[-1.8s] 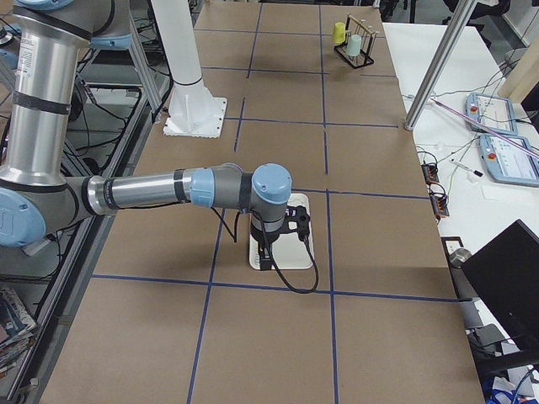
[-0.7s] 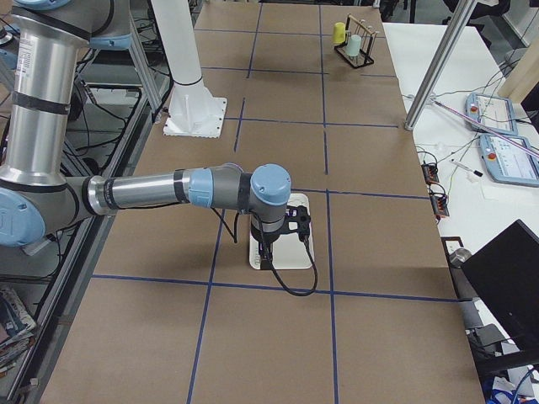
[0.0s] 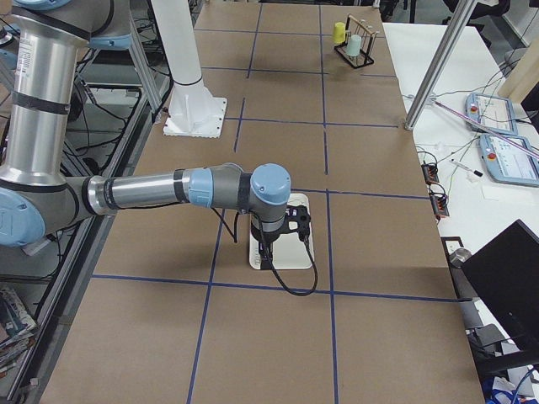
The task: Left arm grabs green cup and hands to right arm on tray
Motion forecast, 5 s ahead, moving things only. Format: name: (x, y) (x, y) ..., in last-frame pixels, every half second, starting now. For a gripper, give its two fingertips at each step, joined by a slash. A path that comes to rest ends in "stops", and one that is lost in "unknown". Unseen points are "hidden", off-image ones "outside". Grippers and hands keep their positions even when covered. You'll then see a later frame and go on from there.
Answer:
robot's left gripper: outside outside/(305, 4) (318, 11)/(316, 18) (335, 23)/(335, 31) (346, 34)/(347, 43) (353, 37)/(354, 48) (354, 37)/(356, 48) (354, 38)/(357, 49) stops
robot's right gripper: (263, 236)/(264, 265) (263, 236)/(264, 264) (263, 232)/(265, 260) (263, 228)/(266, 256) (263, 226)/(266, 254) (259, 228)/(262, 256) stops

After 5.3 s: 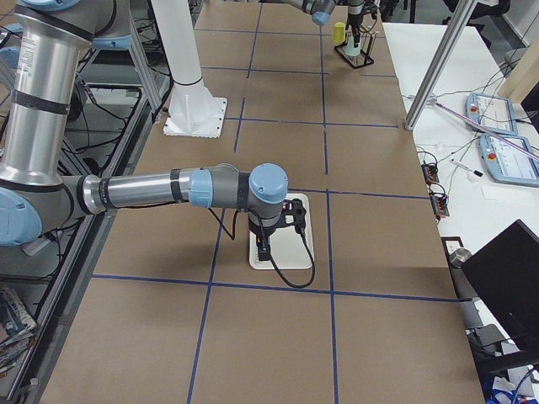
pale green cup: (354, 45) (350, 33) (345, 21) (333, 35) (320, 49) (309, 58) (298, 67) (294, 67) (292, 65) (286, 63) (281, 62)
robot's left gripper: (353, 40)/(354, 47) (348, 20)/(349, 25) (345, 15)/(348, 18) (331, 37)/(336, 37) (317, 60)/(322, 56) (303, 69)/(309, 60) (295, 74)/(301, 63) (290, 74)/(297, 62) (287, 70)/(295, 58) (281, 68)/(290, 56) (276, 67)/(285, 55)
robot's right gripper: (259, 228)/(262, 256) (259, 228)/(262, 255) (260, 219)/(264, 246) (269, 199)/(274, 225) (286, 168)/(289, 193) (299, 135)/(297, 159) (297, 103)/(292, 127) (289, 74)/(284, 99) (285, 55)/(280, 79) (285, 48)/(279, 72) (279, 46)/(273, 69)

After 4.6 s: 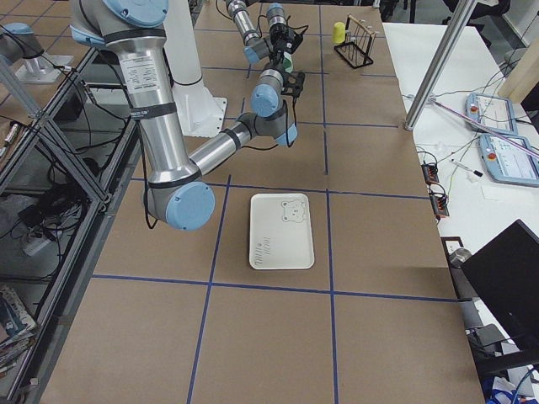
pale green cup: (284, 62) (279, 62) (277, 61) (275, 60) (274, 60) (274, 60) (274, 60) (273, 60) (275, 65) (289, 105) (304, 144)
robot's right gripper: (283, 47)/(277, 71) (279, 45)/(273, 68) (281, 42)/(276, 64) (281, 41)/(276, 63) (278, 43)/(274, 61) (276, 49)/(273, 58) (275, 51)/(274, 57) (274, 52)/(274, 53) (272, 60)/(272, 60) (278, 83)/(278, 84) (300, 135)/(300, 135)

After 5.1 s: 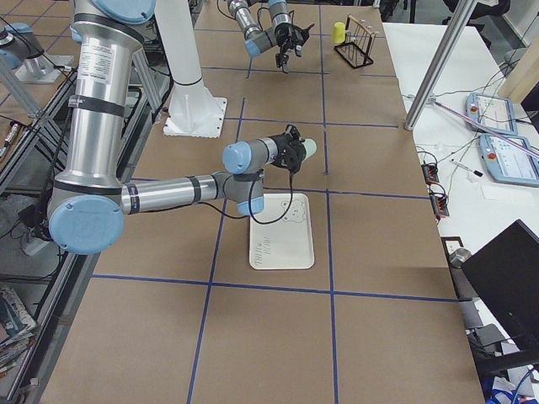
pale green cup: (306, 149) (296, 179) (286, 208) (282, 224) stops
robot's left gripper: (287, 74)/(298, 59) (295, 78)/(302, 72) (301, 55)/(305, 59) (303, 43)/(305, 49) (302, 41)/(304, 47) (302, 41)/(304, 47) (302, 41)/(304, 47) (302, 41)/(303, 47) (302, 40)/(303, 45) (303, 35)/(303, 44) (307, 11)/(303, 21)
robot's right gripper: (303, 141)/(303, 142) (309, 185)/(309, 186) (290, 209)/(290, 209) (279, 216)/(279, 217) (284, 216)/(284, 217) (285, 217)/(285, 218) (283, 218)/(283, 218) (281, 216)/(282, 220) (283, 197)/(287, 215) (295, 186)/(298, 209) (297, 205)/(295, 231)

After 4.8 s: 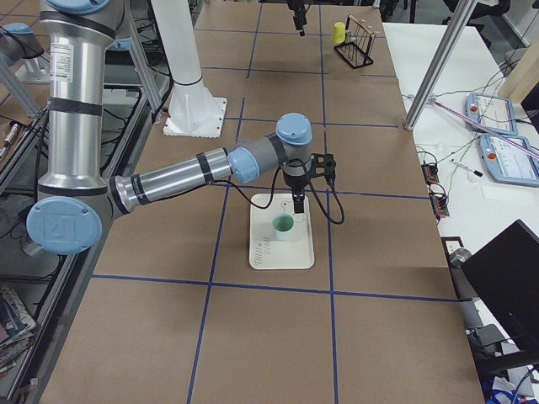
robot's left gripper: (307, 22)/(304, 33) outside/(301, 7) outside outside stops
robot's right gripper: (299, 193)/(299, 218) (293, 222)/(292, 250) (287, 238)/(284, 267) (283, 247)/(279, 276) (275, 259)/(273, 288) (271, 254)/(268, 284) (273, 248)/(270, 277) stops

